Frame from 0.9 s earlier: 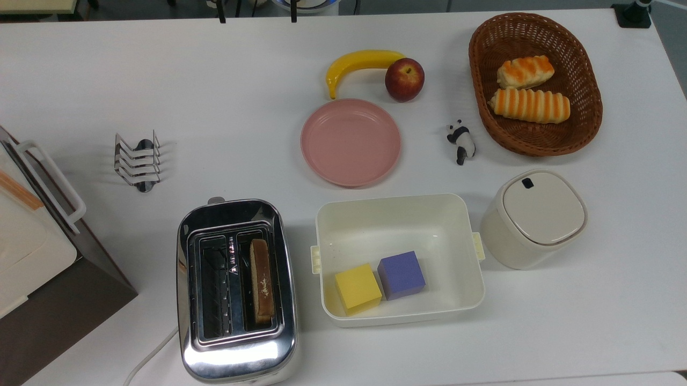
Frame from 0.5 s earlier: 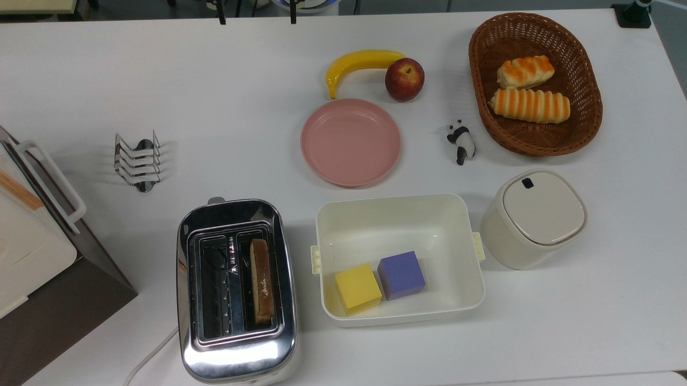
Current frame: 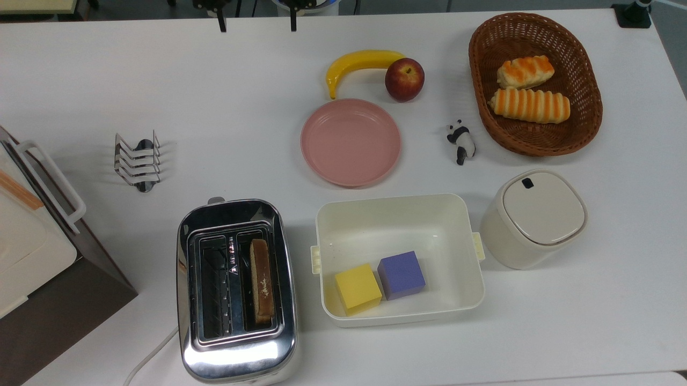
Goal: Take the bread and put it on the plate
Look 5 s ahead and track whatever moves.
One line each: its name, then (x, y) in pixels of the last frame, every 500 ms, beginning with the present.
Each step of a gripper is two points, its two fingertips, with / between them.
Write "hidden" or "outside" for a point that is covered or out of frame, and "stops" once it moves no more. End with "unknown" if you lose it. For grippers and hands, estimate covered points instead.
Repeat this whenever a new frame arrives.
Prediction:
slice of brown bread: (261, 281) (261, 281) (261, 281) (261, 281) (261, 281) (259, 280) (256, 281) (244, 271) (232, 234) (263, 168) (300, 103)
gripper: (226, 29)/(290, 28) (227, 80)/(291, 79) (229, 150)/(291, 148) (209, 206)/(273, 206) (224, 244)/(283, 242) (250, 257)/(259, 256) (250, 257)/(258, 256) (239, 242)/(246, 242) (225, 193)/(234, 193) (247, 121)/(255, 121) (291, 81)/(297, 79)

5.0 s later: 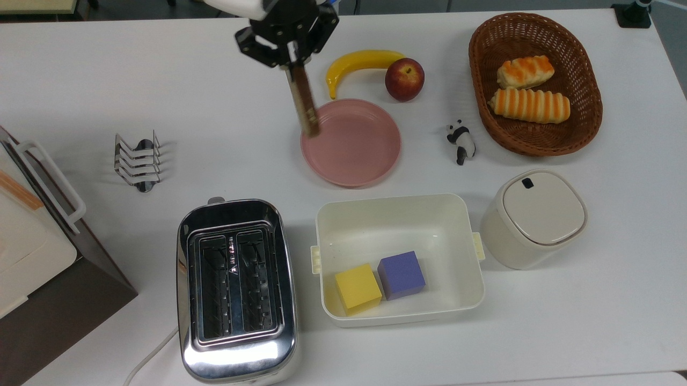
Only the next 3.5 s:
slice of brown bread: (302, 100) (344, 85) (356, 103) (327, 146) (322, 155) stops
gripper: (292, 79)/(299, 77) (333, 61)/(338, 57) (356, 84)/(360, 80) (335, 102)/(360, 78) (296, 112)/(335, 83) (274, 121)/(325, 111) (229, 75)/(290, 82) (228, 57)/(289, 62)

